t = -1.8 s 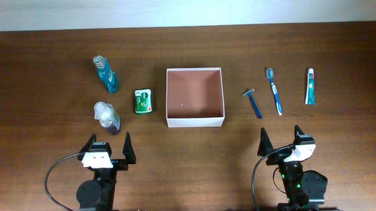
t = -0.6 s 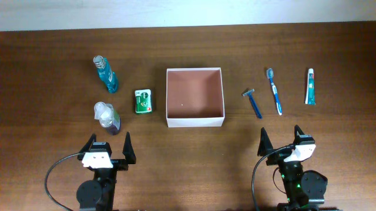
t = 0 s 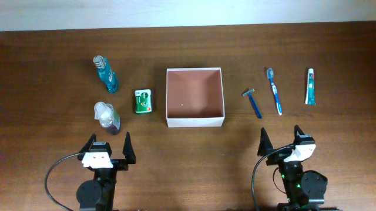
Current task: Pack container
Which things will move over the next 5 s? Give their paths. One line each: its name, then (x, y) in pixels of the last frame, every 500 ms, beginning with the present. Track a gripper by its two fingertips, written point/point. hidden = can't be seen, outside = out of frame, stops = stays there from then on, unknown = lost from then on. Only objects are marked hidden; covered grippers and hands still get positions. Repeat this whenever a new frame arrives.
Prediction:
robot's left gripper: (96, 135)/(126, 133) (86, 127)/(121, 127) (64, 103)/(107, 107) (79, 87)/(116, 93) (90, 97)/(120, 97) (92, 107)/(121, 104) (94, 113)/(122, 110) (98, 114)/(125, 112) (97, 115)/(124, 111) (93, 116)/(121, 112) (97, 116)/(117, 113)

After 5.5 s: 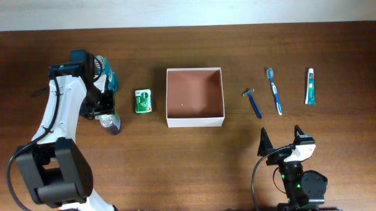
clear pump bottle with purple liquid: (109, 119) (110, 111) (131, 84) (164, 73) (183, 82) (180, 87) (174, 86) (170, 87) stops
robot's left gripper: (102, 115)/(113, 114) (101, 113)/(113, 111) (117, 75)/(129, 75) (171, 55)/(183, 59) (178, 72)/(189, 75) (173, 77)/(184, 78) (169, 76)/(181, 77) (163, 74)/(178, 75) (161, 68)/(181, 70) (119, 49)/(153, 51) (69, 51)/(103, 47)

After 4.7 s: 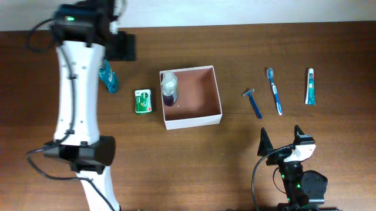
teal mouthwash bottle: (106, 74) (106, 74) (106, 74) (106, 74) (106, 74) (106, 75) (106, 75) (114, 60) (126, 36) (189, 41) (189, 66)
robot's left gripper: (91, 55)/(125, 54) (72, 51)/(104, 48) (88, 65)/(116, 63) (89, 66)/(116, 64) (94, 68)/(115, 66) (98, 72)/(115, 70) (102, 71)/(112, 70) (98, 61)/(108, 61) (117, 32)/(127, 31) (178, 40)/(190, 44) (183, 60)/(195, 62)

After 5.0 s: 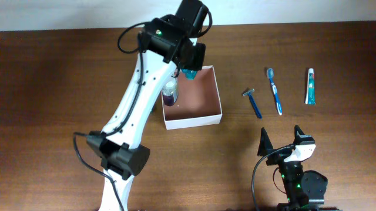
teal mouthwash bottle: (189, 66) (187, 81) (188, 78) (187, 79) (186, 81) (183, 82) stops
robot's left gripper: (183, 60)/(195, 62) (181, 77)/(192, 78) (183, 73)/(193, 75) (181, 81)/(191, 83) (181, 79)/(191, 81) (175, 77)/(191, 79) (178, 60)/(194, 63) (139, 45)/(173, 48) (108, 63)/(140, 61) (120, 87)/(148, 85) (121, 95)/(147, 90)

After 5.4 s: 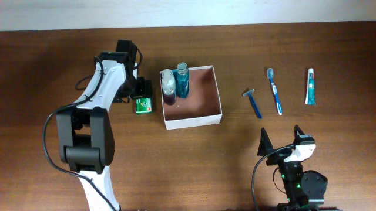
green soap box: (143, 101) (143, 101) (143, 101) (143, 101) (142, 102) (141, 103) (143, 100) (162, 81) (180, 62) (193, 67) (204, 78)
robot's left gripper: (123, 101)/(148, 97) (127, 99)/(152, 96) (128, 99)/(153, 96) (128, 103)/(153, 100) (128, 103)/(150, 99) (131, 104)/(150, 101) (135, 105)/(146, 103) (129, 70)/(142, 67) (159, 42)/(175, 41) (208, 63)/(224, 65) (204, 77)/(218, 78)

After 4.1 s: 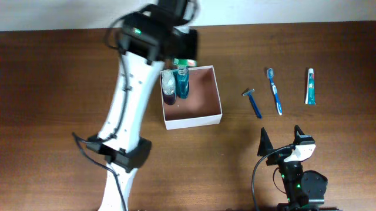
green soap box: (184, 58) (195, 69) (206, 80) (208, 84) (203, 87) stops
robot's left gripper: (180, 47)/(196, 48) (208, 68)/(223, 69) (202, 78)/(216, 78) (201, 83)/(214, 82) (199, 83)/(215, 82) (200, 78)/(217, 78) (171, 45)/(200, 44) (77, 35)/(112, 24) (62, 68)/(93, 56) (66, 73)/(96, 62) (66, 73)/(96, 62)
robot's right gripper: (264, 129)/(293, 127) (264, 129)/(293, 127) (264, 129)/(293, 127) (264, 129)/(293, 127) (264, 129)/(293, 127) (264, 129)/(293, 127) (264, 129)/(293, 127) (264, 129)/(293, 127) (256, 132)/(284, 127) (245, 141)/(269, 124) (299, 100)/(343, 98)

